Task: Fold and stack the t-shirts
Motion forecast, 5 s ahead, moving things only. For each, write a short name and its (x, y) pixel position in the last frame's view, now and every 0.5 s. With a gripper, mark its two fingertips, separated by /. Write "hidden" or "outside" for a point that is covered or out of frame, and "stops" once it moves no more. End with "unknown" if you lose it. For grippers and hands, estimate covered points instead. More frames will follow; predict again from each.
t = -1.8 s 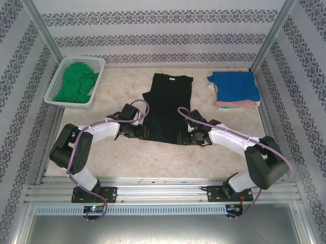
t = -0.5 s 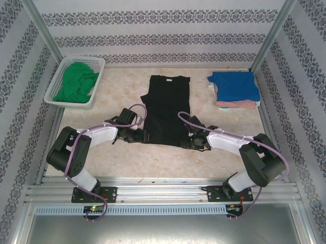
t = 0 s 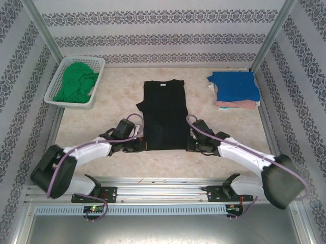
black t-shirt: (164, 116) (163, 124) (161, 120) (159, 117) (157, 116) (157, 114) (157, 114) (157, 114) (157, 114) (158, 115) (163, 117)
robot's left gripper: (146, 147)/(146, 147) (143, 153)/(143, 153) (138, 139)/(138, 139) (136, 112)/(137, 112) (136, 97)/(137, 97) (132, 92)/(136, 91) (142, 88)/(146, 87) (140, 97)/(143, 96) (139, 103)/(143, 103) (140, 123)/(144, 122) (144, 128)/(149, 128)
robot's right gripper: (189, 146)/(189, 146) (190, 150)/(191, 150) (189, 135)/(190, 135) (184, 111)/(184, 111) (179, 98)/(180, 98) (175, 93)/(181, 95) (163, 92)/(169, 93) (176, 96)/(182, 99) (161, 114)/(167, 115) (176, 113)/(184, 115) (168, 84)/(175, 85)

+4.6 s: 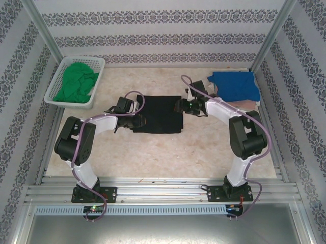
black t-shirt: (158, 115) (164, 118) (169, 121) (174, 124) (174, 124) (173, 124) (172, 124) (171, 123) (181, 111) (206, 91) (214, 80)
robot's left gripper: (140, 122)/(144, 122) (144, 135)/(148, 135) (144, 136)/(147, 135) (149, 112)/(153, 111) (143, 121)/(147, 120) (151, 118)/(155, 117) (150, 118)/(153, 117) (149, 120)/(152, 119) (143, 120)/(146, 120) (136, 124)/(139, 123) (134, 124)/(137, 123)
robot's right gripper: (177, 109)/(186, 111) (167, 87)/(174, 88) (175, 114)/(182, 114) (185, 129)/(197, 130) (186, 120)/(196, 122) (178, 120)/(187, 122) (183, 119)/(191, 122) (184, 119)/(184, 120) (191, 100)/(191, 100) (205, 77)/(205, 77) (218, 63)/(219, 63)

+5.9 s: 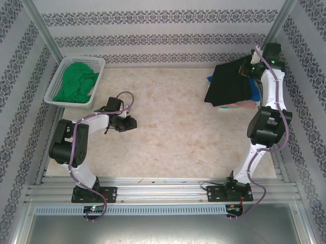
black t-shirt: (230, 83) (231, 85) (232, 86) (233, 88) (217, 95) (201, 101) (189, 107) (189, 107) (191, 106) (192, 106) (190, 107)
stack of folded blue, pink and white shirts: (235, 89) (235, 89) (235, 89) (235, 89) (221, 97) (207, 104) (196, 110) stops
robot's left gripper: (133, 127)/(136, 126) (133, 127)/(136, 126) (148, 118)/(151, 118) (171, 106)/(174, 106) (168, 108)/(170, 108) (159, 105)/(162, 105) (162, 104)/(166, 104) (166, 109)/(170, 108) (170, 109)/(171, 109) (171, 107)/(171, 107) (164, 109)/(164, 109)
robot's right gripper: (242, 71)/(243, 71) (251, 79)/(251, 79) (251, 78)/(258, 81) (245, 84)/(256, 91) (227, 90)/(238, 93) (201, 107)/(212, 113) (208, 101)/(220, 108) (207, 99)/(216, 104) (211, 100)/(212, 100) (214, 86)/(215, 87) (210, 101)/(212, 102)

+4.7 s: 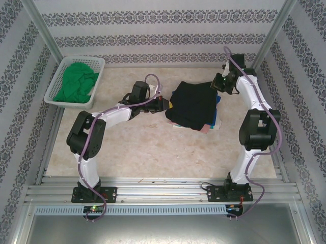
black t-shirt: (193, 105) (188, 107) (188, 107) (188, 107) (192, 104) (197, 101) (194, 106) (196, 108) (199, 108) (201, 107) (214, 103)
stack of folded blue, pink and white shirts: (196, 110) (196, 110) (196, 110) (196, 110) (196, 110) (196, 110) (196, 110) (196, 110) (197, 111) (199, 111) (213, 107)
robot's left gripper: (171, 106)/(171, 106) (164, 109)/(164, 109) (164, 109)/(165, 108) (164, 109)/(166, 108) (169, 109)/(169, 109) (173, 103)/(173, 103) (171, 110)/(171, 110) (174, 117)/(175, 117) (171, 117)/(178, 115) (133, 109)/(145, 106) (125, 117)/(139, 114)
robot's right gripper: (213, 87)/(214, 87) (209, 102)/(214, 104) (208, 102)/(215, 106) (210, 102)/(212, 103) (211, 97)/(211, 97) (215, 81)/(216, 82) (214, 96)/(216, 97) (201, 99)/(212, 101) (200, 104)/(214, 106) (170, 113)/(187, 108) (177, 112)/(190, 103)

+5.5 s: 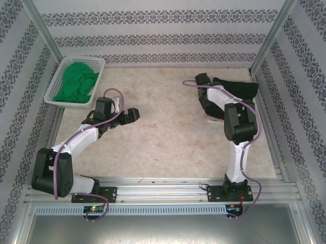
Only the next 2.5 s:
black t-shirt: (229, 99) (234, 97) (234, 97) (235, 96) (235, 93) (235, 92)
stack of folded blue, pink and white shirts: (228, 102) (232, 100) (232, 100) (233, 99) (233, 95) (233, 95)
robot's left gripper: (125, 118)/(138, 114) (122, 118)/(136, 114) (116, 117)/(131, 114) (112, 119)/(127, 115) (107, 119)/(122, 115) (91, 129)/(109, 127)
robot's right gripper: (209, 104)/(222, 98) (210, 99)/(225, 91) (210, 99)/(230, 100) (225, 110)/(237, 119) (223, 103)/(238, 110) (216, 125)/(233, 127)

